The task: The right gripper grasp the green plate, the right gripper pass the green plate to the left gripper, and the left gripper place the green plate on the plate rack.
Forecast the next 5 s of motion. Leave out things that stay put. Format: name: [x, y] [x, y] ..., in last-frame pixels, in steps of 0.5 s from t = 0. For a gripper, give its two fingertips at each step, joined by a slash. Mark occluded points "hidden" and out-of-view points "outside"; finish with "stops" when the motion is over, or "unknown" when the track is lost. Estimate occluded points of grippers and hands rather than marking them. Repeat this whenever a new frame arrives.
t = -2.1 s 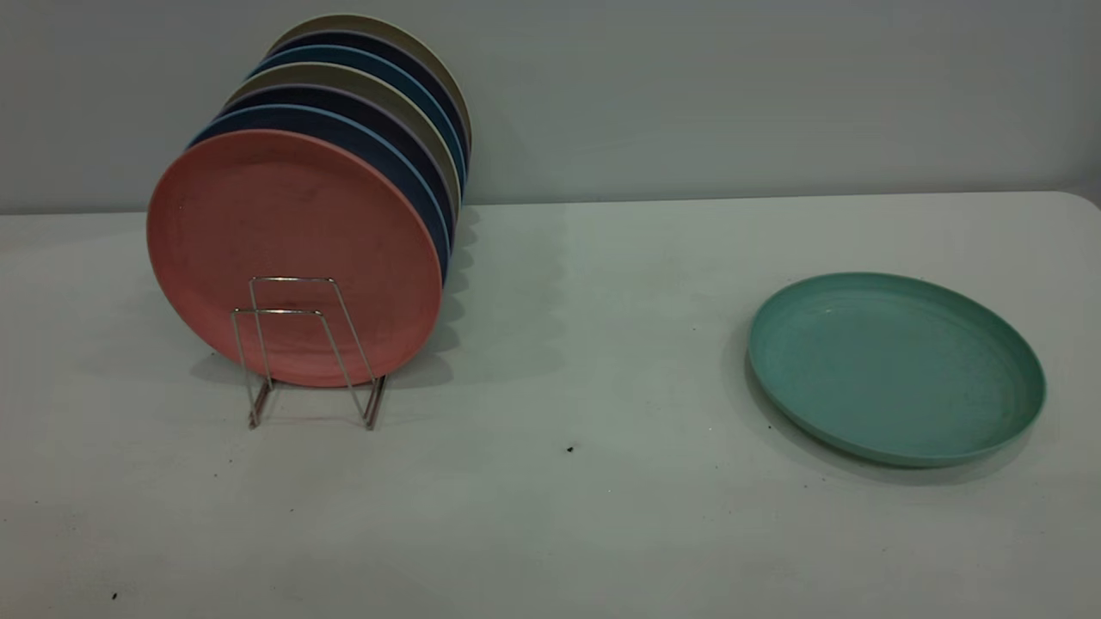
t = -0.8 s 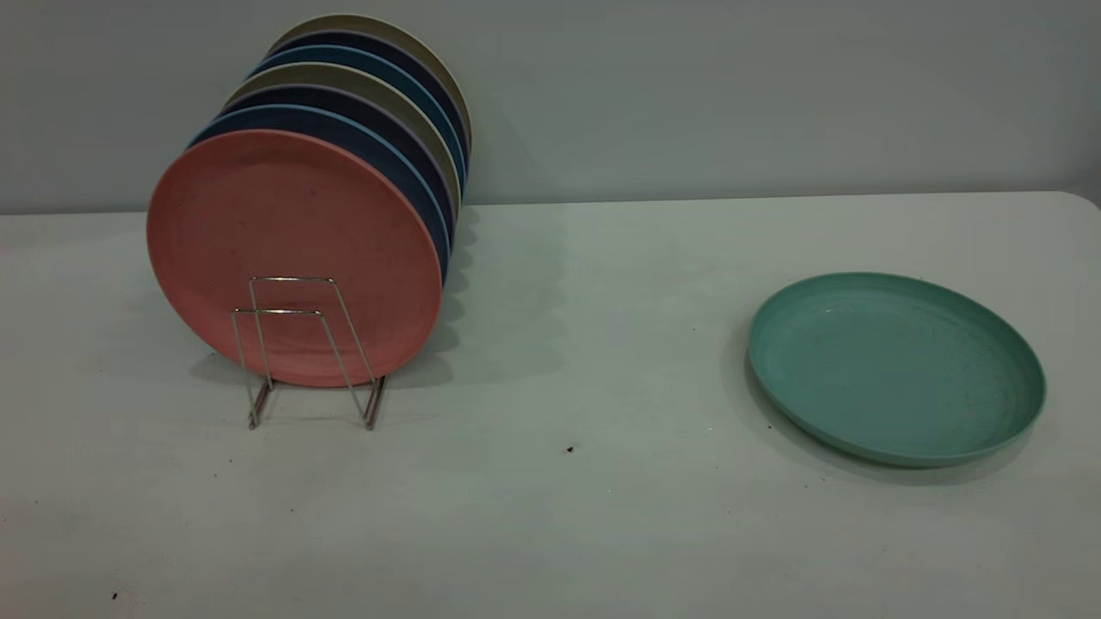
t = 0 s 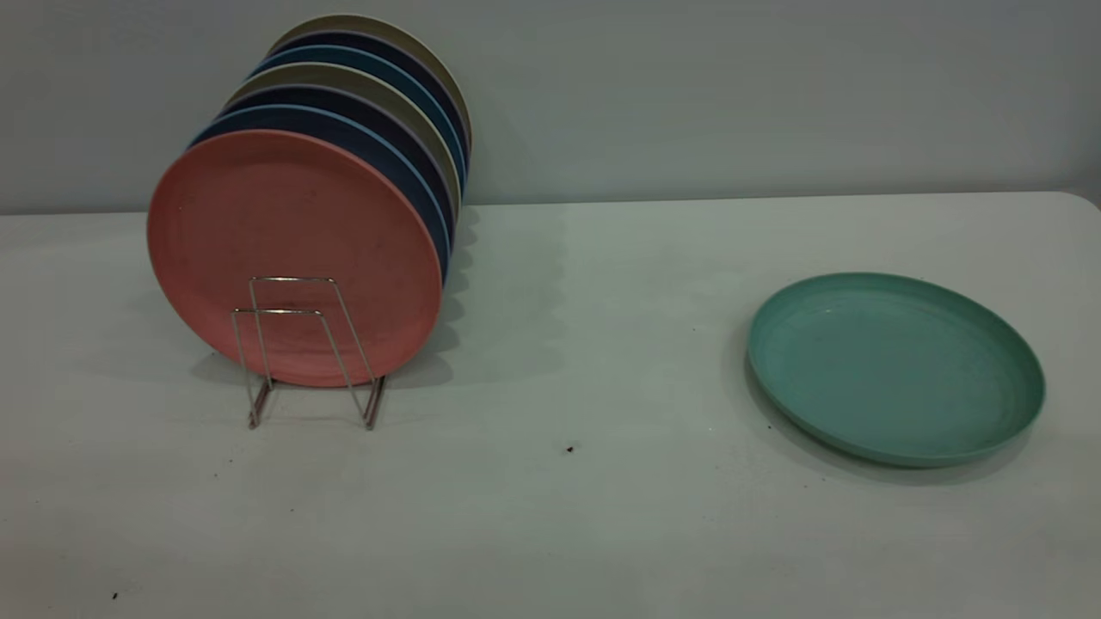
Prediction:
green plate: [896, 368] [896, 368] [896, 368] [896, 368] [896, 368] [892, 368] [867, 368] [817, 378] [717, 358] [700, 339] [709, 339]
robot's left gripper: outside outside outside [417, 132]/[476, 122] [510, 214]/[570, 205] [514, 217]/[574, 206] [514, 217]/[574, 207] [521, 254]/[581, 242] [548, 296]/[605, 281] [545, 292]/[602, 278] [544, 264]/[601, 249]
robot's right gripper: outside outside [1012, 233]/[1083, 234] [1004, 283]/[1064, 301] [1024, 327]/[1072, 351] [1004, 354]/[1048, 375] [960, 371]/[988, 384] [916, 356]/[917, 357] [814, 337]/[814, 338] [802, 322]/[802, 323] [805, 312]/[805, 312]

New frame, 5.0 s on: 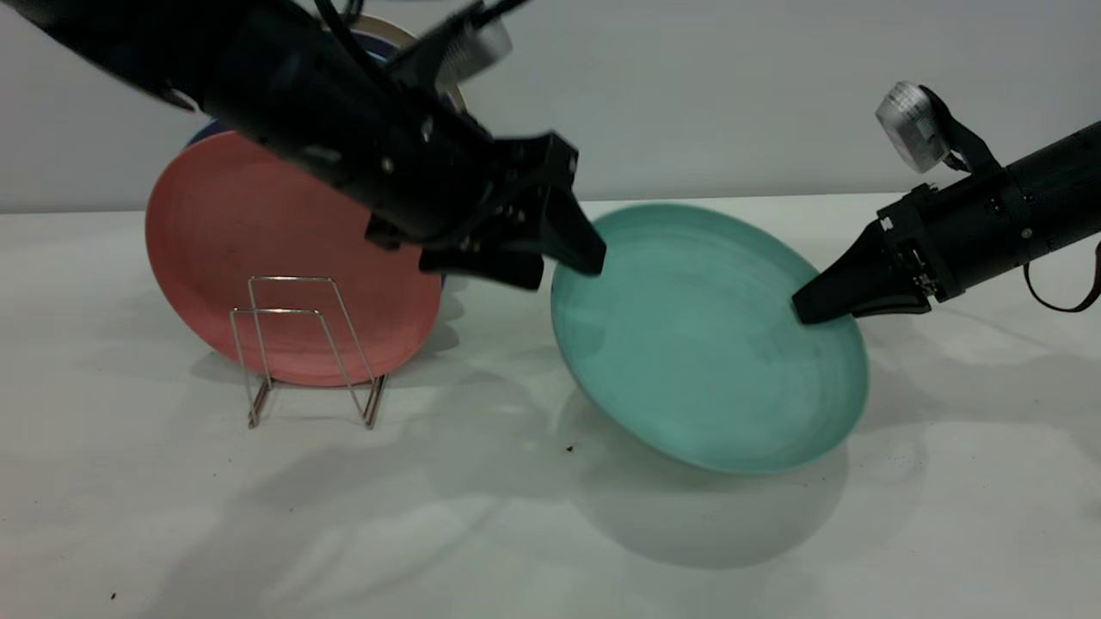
green plate: [709, 339] [708, 342] [682, 339] [672, 329] [649, 309] [426, 163] [243, 71] [169, 71] [183, 114] [205, 146] [227, 179]
robot's left gripper: [544, 274]/[601, 259] [537, 244]/[594, 230] [547, 287]/[604, 267] [572, 311]/[591, 303] [556, 281]/[567, 277] [321, 90]/[329, 89] outside outside [210, 8]/[206, 22] [205, 63]/[201, 76] [217, 79]/[213, 92]
robot's right gripper: [803, 310]/[804, 310] [806, 313]/[807, 314] [783, 310]/[784, 311] [766, 303]/[767, 304] [785, 214]/[805, 235] outside outside outside outside outside outside

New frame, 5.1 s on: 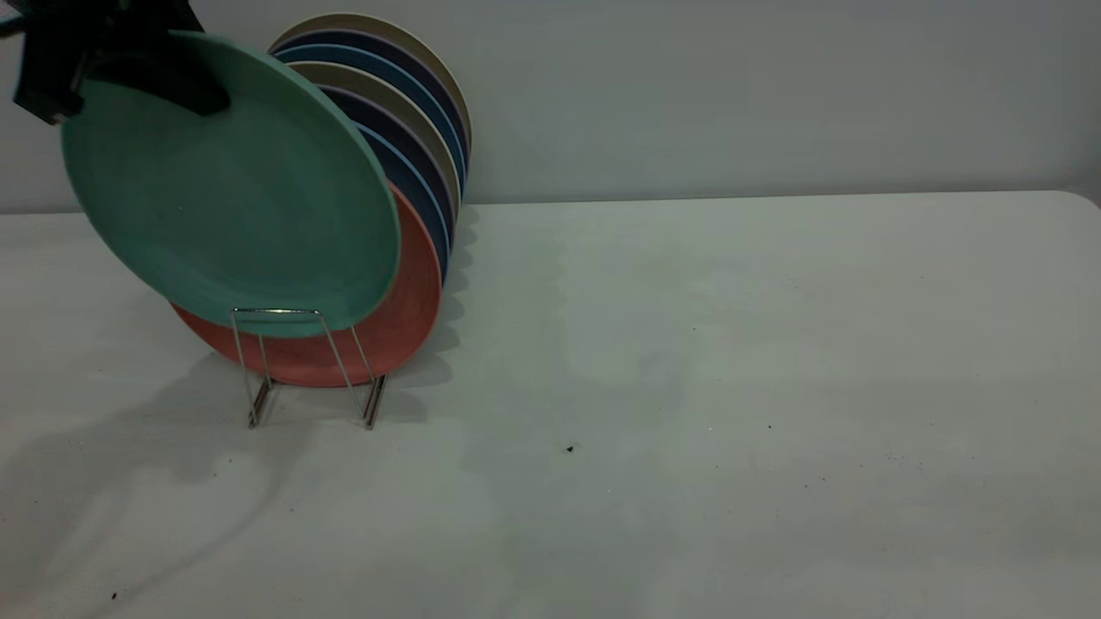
green plate: [231, 184] [243, 209] [255, 234] [261, 253] [267, 271] [273, 290] stops
robot's left gripper: [223, 86]/[220, 99] [239, 121]/[236, 133] [244, 138]/[241, 152] [247, 132]/[240, 167] [245, 126]/[239, 168] [211, 156]/[205, 199] [144, 8]/[141, 58] outside outside outside outside

